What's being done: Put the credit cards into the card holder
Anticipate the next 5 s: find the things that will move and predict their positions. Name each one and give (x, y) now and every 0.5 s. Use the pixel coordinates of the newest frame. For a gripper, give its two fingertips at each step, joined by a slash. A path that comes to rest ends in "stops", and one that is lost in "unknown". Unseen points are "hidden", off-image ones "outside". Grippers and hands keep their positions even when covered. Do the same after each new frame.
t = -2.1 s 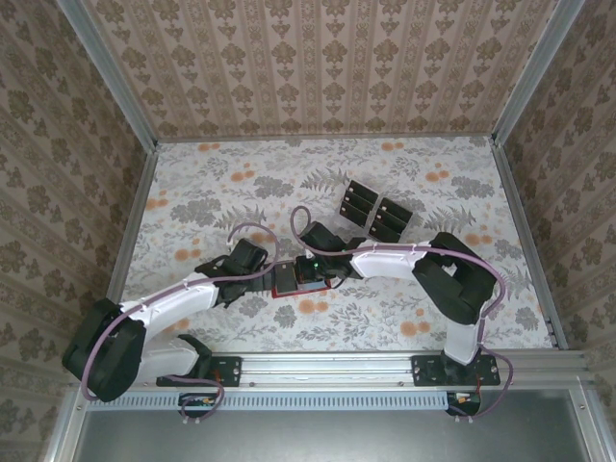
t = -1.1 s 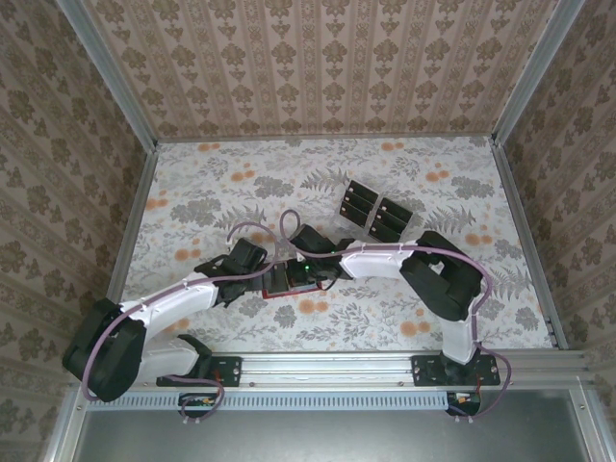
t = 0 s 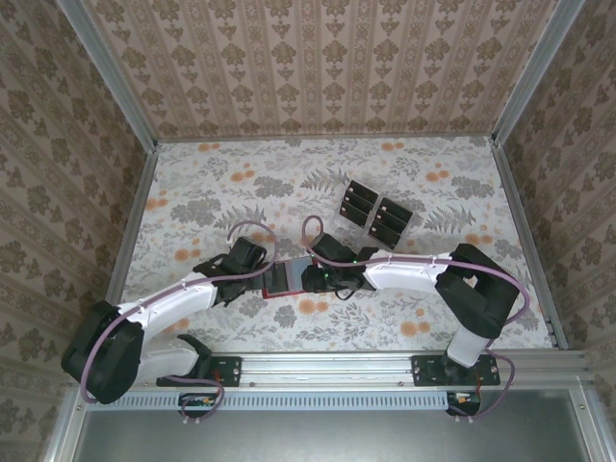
robot's left gripper: (234, 274)/(267, 271) (234, 273)/(267, 271) (234, 273)/(267, 271) (235, 273)/(268, 271) (235, 272)/(269, 270) (235, 272)/(269, 270) (235, 272)/(268, 269) (235, 272)/(268, 270) (239, 280)/(272, 280) (244, 279)/(277, 280) (245, 278)/(278, 279)
robot's right gripper: (307, 283)/(316, 282) (306, 283)/(315, 283) (306, 285)/(315, 284) (302, 283)/(311, 283) (298, 282)/(306, 282) (289, 279)/(296, 279) (292, 262)/(301, 261) (292, 264)/(301, 263) (284, 270)/(292, 269) stops

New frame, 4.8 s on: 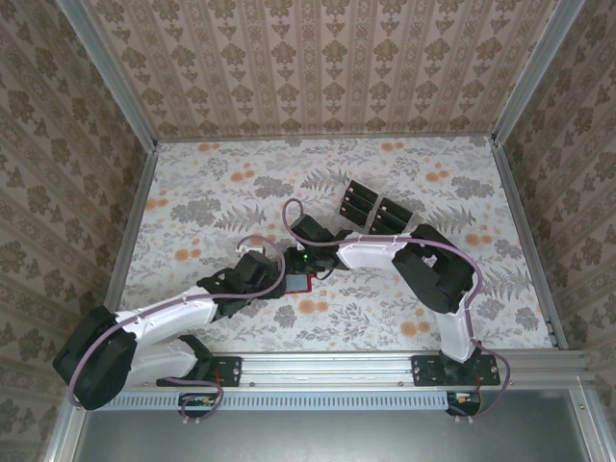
robot's left gripper: (245, 277)/(278, 278) (241, 281)/(274, 282) (248, 283)/(280, 285) (246, 284)/(278, 285) (245, 283)/(277, 284) (244, 284)/(277, 284) (244, 284)/(276, 284) (236, 279)/(269, 278) (219, 276)/(252, 270) (215, 277)/(248, 271) (220, 279)/(254, 274)
robot's right gripper: (285, 268)/(293, 268) (282, 268)/(290, 268) (282, 269)/(290, 269) (281, 269)/(289, 269) (285, 266)/(296, 266) (289, 268)/(300, 269) (287, 269)/(297, 270) (282, 269)/(292, 270) (256, 266)/(268, 266) (254, 270)/(267, 269) (317, 215)/(331, 215)

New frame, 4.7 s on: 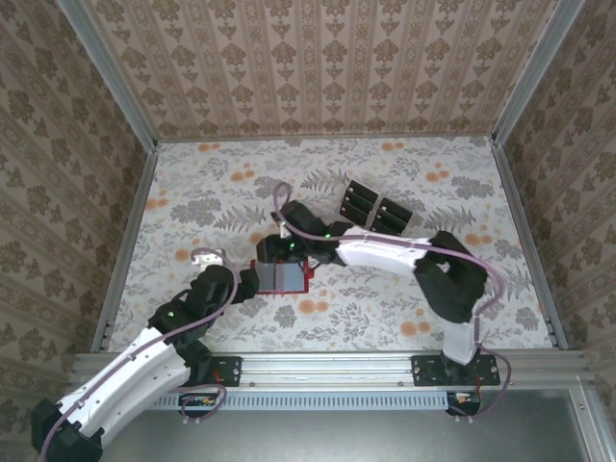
black credit card: (384, 234) (384, 234) (384, 234) (384, 234) (384, 234) (384, 234) (383, 234) (380, 234) (369, 234) (367, 229) (352, 228)
robot's left gripper: (215, 278)/(249, 272) (224, 272)/(258, 267) (228, 264)/(262, 260) stops
robot's right gripper: (260, 254)/(273, 254) (356, 210)/(370, 209) (382, 227)/(393, 224) (382, 228)/(393, 223) (377, 231)/(385, 228) (381, 231)/(388, 227) (384, 230)/(389, 228) (384, 229)/(384, 229) (377, 232)/(377, 232) (375, 227)/(375, 227) (355, 221)/(355, 221)

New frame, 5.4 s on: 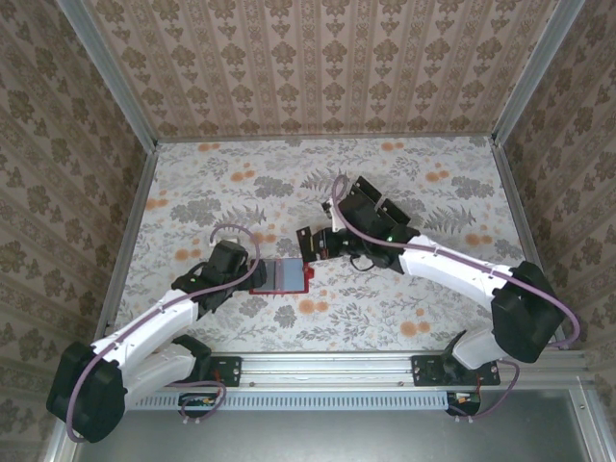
black credit card: (306, 244) (295, 255) (289, 261) (286, 266) (285, 269) (283, 269) (283, 269) (281, 270) (279, 272) (278, 275) (277, 277)
robot's left gripper: (224, 272)/(257, 268) (222, 280)/(256, 277) (225, 281)/(259, 279) (219, 284)/(253, 280) stops
robot's right gripper: (313, 242)/(313, 242) (300, 257)/(300, 257) (297, 261)/(297, 261) (294, 266)/(294, 266) (293, 270)/(293, 270) (291, 269)/(291, 269) (291, 268)/(291, 268) (288, 269)/(288, 269) (286, 272)/(286, 272) (286, 276)/(286, 276) (288, 278)/(288, 278)

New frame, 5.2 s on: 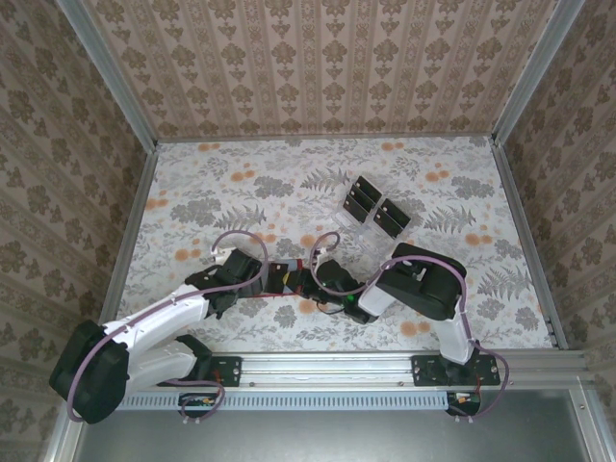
red card holder: (274, 278) (269, 279) (269, 279) (269, 279) (268, 279) (268, 279) (271, 278) (279, 275) (288, 272) stops
black credit card: (276, 278) (271, 279) (270, 279) (268, 279) (262, 279) (262, 279) (264, 277) (273, 274) (281, 271) stops
robot's left gripper: (216, 283)/(250, 277) (215, 283)/(250, 277) (208, 286)/(242, 276) (209, 288)/(242, 277) (210, 288)/(243, 277) (212, 287)/(244, 276) (206, 283)/(239, 270) (210, 282)/(242, 270) (219, 276)/(252, 267) (223, 278)/(255, 270) (224, 277)/(256, 269)
robot's right gripper: (285, 278)/(285, 278) (280, 279)/(280, 279) (280, 278)/(280, 278) (276, 278)/(276, 278) (269, 278)/(269, 278) (270, 277)/(270, 277) (271, 270)/(280, 273) (290, 263)/(299, 266) (296, 265)/(304, 266) (296, 264)/(300, 265) (295, 264)/(296, 265)

